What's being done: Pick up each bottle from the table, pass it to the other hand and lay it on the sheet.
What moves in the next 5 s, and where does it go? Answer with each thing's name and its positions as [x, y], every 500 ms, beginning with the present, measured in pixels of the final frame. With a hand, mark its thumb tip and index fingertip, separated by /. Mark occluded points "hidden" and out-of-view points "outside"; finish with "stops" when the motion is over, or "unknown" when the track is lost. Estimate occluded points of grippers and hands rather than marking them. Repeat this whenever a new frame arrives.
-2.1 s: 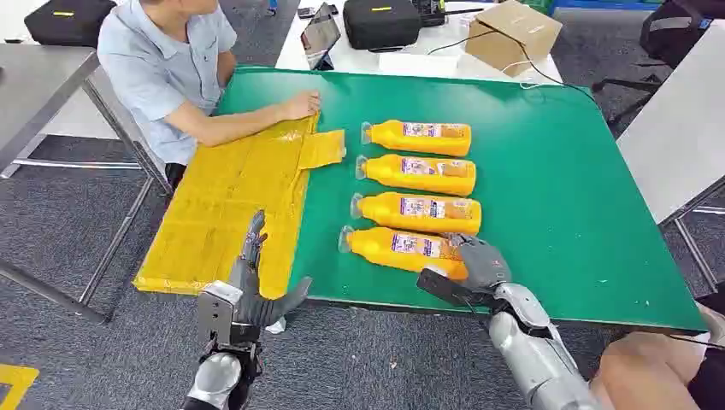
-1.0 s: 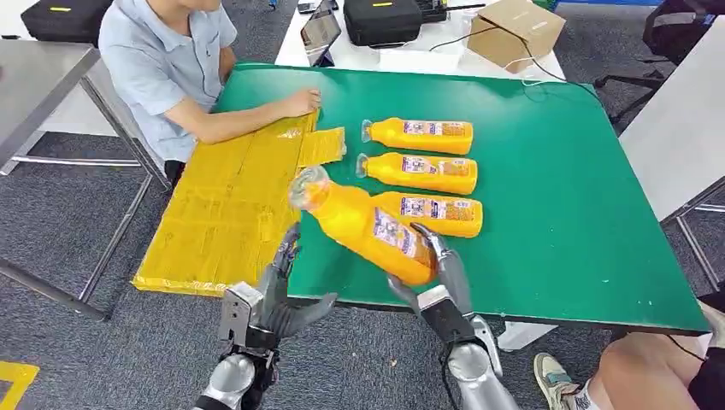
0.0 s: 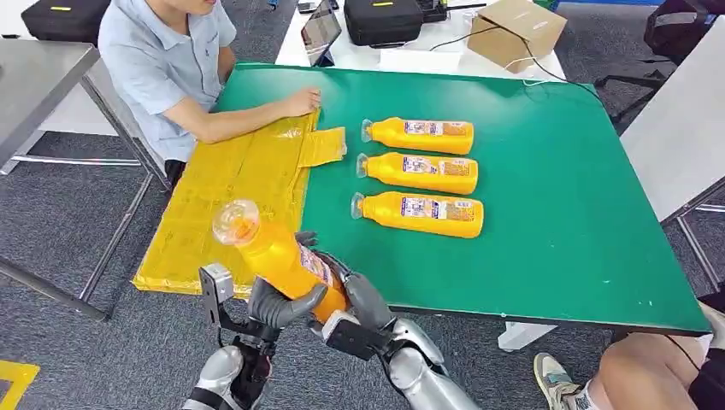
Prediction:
orange detergent bottle: [283, 261] [266, 238] [261, 236] [256, 234] [252, 232] [252, 232] [251, 221] [249, 167] [253, 122] [267, 116] [267, 114]
orange detergent bottle: [420, 213] [420, 213] [420, 213] [420, 213] [421, 213] [422, 222] [425, 253] [423, 248] [419, 242] [392, 238] [336, 238]
left robot hand: [324, 287]/[314, 234] [301, 258]/[267, 227] [293, 257]/[271, 215] [285, 255]/[274, 203] [278, 247]/[269, 186] [265, 219]/[228, 158] [231, 225]/[184, 174] [235, 238]/[185, 186] [239, 248]/[185, 193] [255, 243]/[205, 191] [316, 280]/[274, 219]
right robot hand: [312, 324]/[314, 251] [316, 328]/[334, 243] [329, 319]/[340, 237] [341, 310]/[345, 231] [352, 303]/[352, 227] [358, 302]/[367, 227] [380, 293]/[404, 230] [403, 281]/[428, 224] [424, 269]/[446, 221] [409, 270]/[418, 225] [358, 274]/[365, 219]
person's right hand: [313, 89]/[321, 97] [313, 89]/[321, 97] [316, 89]/[323, 96] [319, 88]/[326, 95] [330, 108]/[338, 117] [365, 197]/[377, 217] [356, 213]/[368, 233] [311, 157]/[321, 177] [282, 110]/[291, 129] [300, 130]/[307, 141] [304, 144]/[310, 152]

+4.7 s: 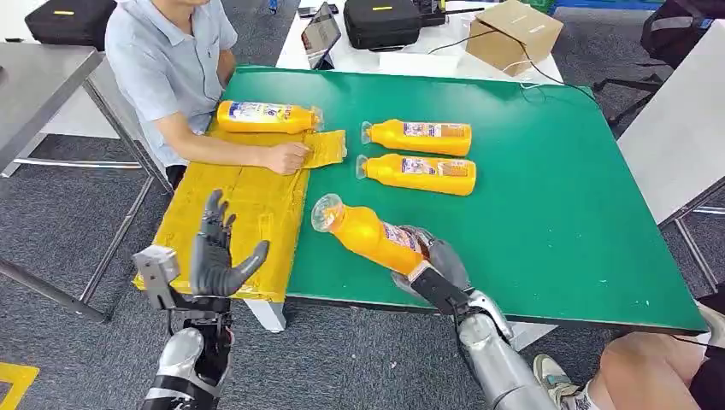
orange detergent bottle: [375, 238] [310, 238] [288, 257] [288, 258] [274, 238] [260, 212] [245, 203] [239, 227] [247, 234] stops
orange detergent bottle: [420, 172] [420, 172] [420, 172] [420, 172] [420, 172] [420, 172] [420, 172] [420, 172] [422, 183] [430, 234] [422, 250]
left robot hand: [266, 242]/[219, 191] [349, 305]/[310, 238] [332, 283]/[304, 208] [325, 277]/[316, 224] [306, 251]/[278, 217] [283, 226]/[253, 194] [259, 224]/[248, 178] [263, 242]/[259, 193] [277, 233]/[260, 184] [207, 211]/[151, 180] [219, 232]/[164, 196]
right robot hand: [394, 275]/[402, 227] [334, 273]/[341, 214] [328, 296]/[324, 232] [322, 296]/[324, 234] [307, 307]/[312, 236] [302, 310]/[303, 238] [305, 306]/[298, 242] [300, 309]/[292, 247] [304, 310]/[299, 247] [335, 300]/[356, 232] [400, 292]/[413, 230]
person's right hand: [301, 145]/[307, 153] [306, 144]/[312, 152] [307, 143]/[313, 151] [307, 143]/[313, 151] [307, 143]/[313, 151] [307, 143]/[314, 151] [307, 143]/[313, 151] [307, 137]/[314, 145] [319, 139]/[326, 148] [365, 208]/[373, 226] [367, 221]/[363, 246]

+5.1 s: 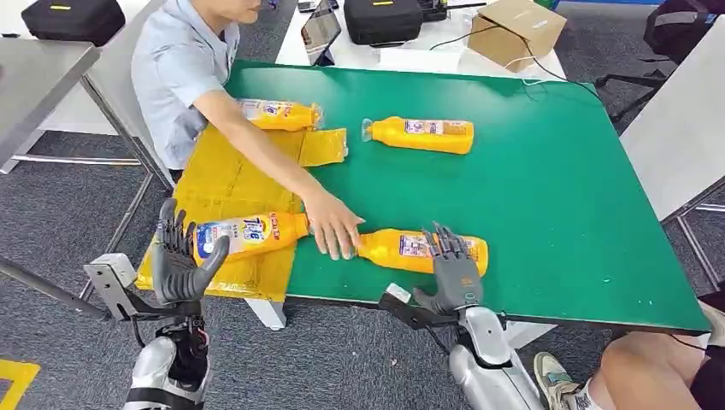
orange detergent bottle: [245, 236] [236, 212] [248, 176] [258, 147] stops
orange detergent bottle: [419, 251] [416, 249] [413, 242] [404, 238] [369, 244] [334, 250] [302, 254] [285, 253] [263, 229] [266, 214] [255, 215]
left robot hand: [225, 239]/[172, 200] [223, 245]/[170, 205] [230, 237]/[179, 196] [242, 235]/[194, 191] [273, 255]/[231, 202] [304, 275]/[268, 213] [327, 289]/[298, 223] [322, 277]/[307, 227] [299, 244]/[263, 216] [282, 236]/[260, 194] [259, 239]/[252, 189]
right robot hand: [415, 291]/[425, 230] [436, 284]/[451, 228] [433, 271]/[448, 223] [424, 263]/[438, 221] [392, 274]/[404, 228] [361, 285]/[369, 236] [332, 295]/[337, 242] [314, 304]/[318, 245] [300, 316]/[311, 250] [306, 310]/[310, 253] [299, 314]/[298, 257]
person's right hand: [365, 221]/[358, 247] [278, 199]/[297, 214] [281, 174]/[296, 190] [283, 154]/[294, 172] [280, 161]/[290, 176] [277, 169]/[285, 179] [275, 174]/[282, 182] [275, 174]/[282, 182] [273, 173]/[280, 181] [246, 124]/[253, 131] [273, 76]/[279, 82]

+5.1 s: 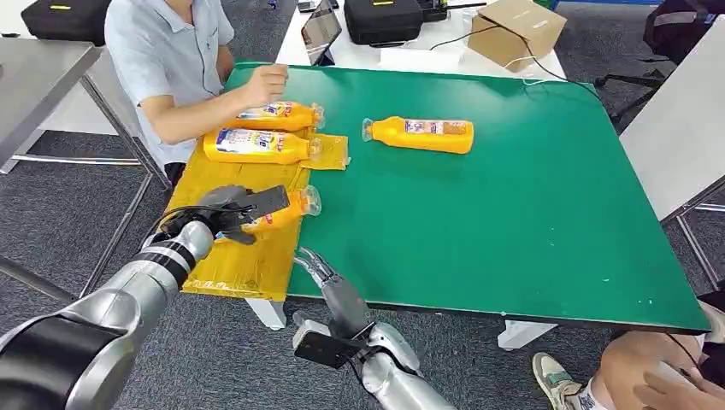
orange detergent bottle: [252, 215] [266, 224] [268, 225] [268, 225] [264, 211] [258, 188] [254, 178] stops
orange detergent bottle: [420, 135] [420, 135] [425, 142] [423, 211] [421, 243] [421, 239] [407, 233] [386, 226] [365, 219] [322, 244] [299, 260]
left robot hand: [254, 240]/[249, 189] [278, 239]/[281, 183] [255, 184]/[222, 134] [219, 208]/[154, 167] [208, 226]/[134, 187] [214, 225]/[144, 183] [240, 235]/[179, 187] [280, 254]/[229, 197] [319, 273]/[280, 206] [338, 292]/[298, 223] [332, 289]/[312, 216]
right robot hand: [297, 316]/[294, 258] [291, 322]/[286, 261] [300, 313]/[303, 244] [366, 287]/[378, 224] [407, 270]/[426, 213] [424, 262]/[449, 209] [419, 259]/[443, 207] [400, 260]/[419, 207] [381, 261]/[395, 206] [352, 281]/[353, 224] [337, 299]/[325, 237]
person's right hand: [281, 67]/[288, 72] [354, 104]/[369, 102] [382, 125]/[396, 130] [375, 187]/[387, 201] [344, 200]/[350, 222] [301, 174]/[297, 202] [269, 173]/[263, 199] [243, 189]/[243, 207] [217, 204]/[222, 214] [204, 191]/[208, 201] [188, 178]/[191, 189]

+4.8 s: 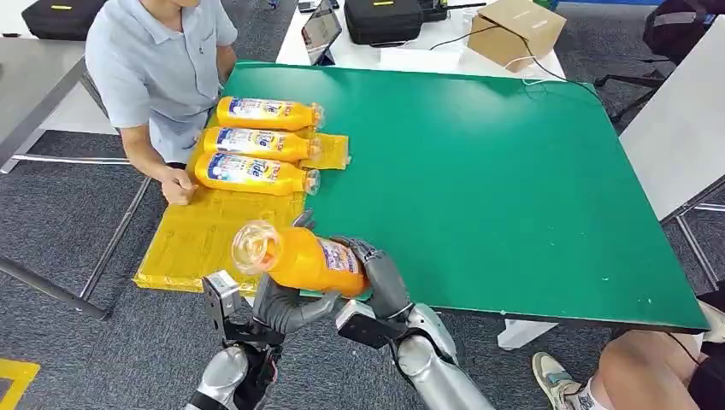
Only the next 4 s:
orange detergent bottle: [305, 259] [291, 261] [277, 225] [270, 216] [266, 224] [263, 232] [275, 236] stops
left robot hand: [336, 294]/[309, 212] [325, 280]/[315, 222] [307, 246]/[276, 209] [294, 238]/[265, 203] [283, 248]/[272, 201] [272, 258]/[279, 199] [306, 247]/[301, 182] [237, 202]/[190, 128] [256, 270]/[205, 194]
right robot hand: [343, 297]/[330, 237] [328, 301]/[317, 237] [310, 313]/[312, 242] [302, 316]/[306, 247] [302, 313]/[299, 250] [302, 310]/[292, 254] [304, 314]/[291, 254] [336, 291]/[356, 216] [470, 306]/[521, 232]
person's right hand: [188, 178]/[191, 189] [188, 178]/[191, 189] [186, 177]/[189, 189] [185, 177]/[189, 189] [186, 177]/[189, 189] [187, 178]/[190, 189] [186, 178]/[189, 190] [168, 91]/[176, 102] [275, 32]/[283, 40]

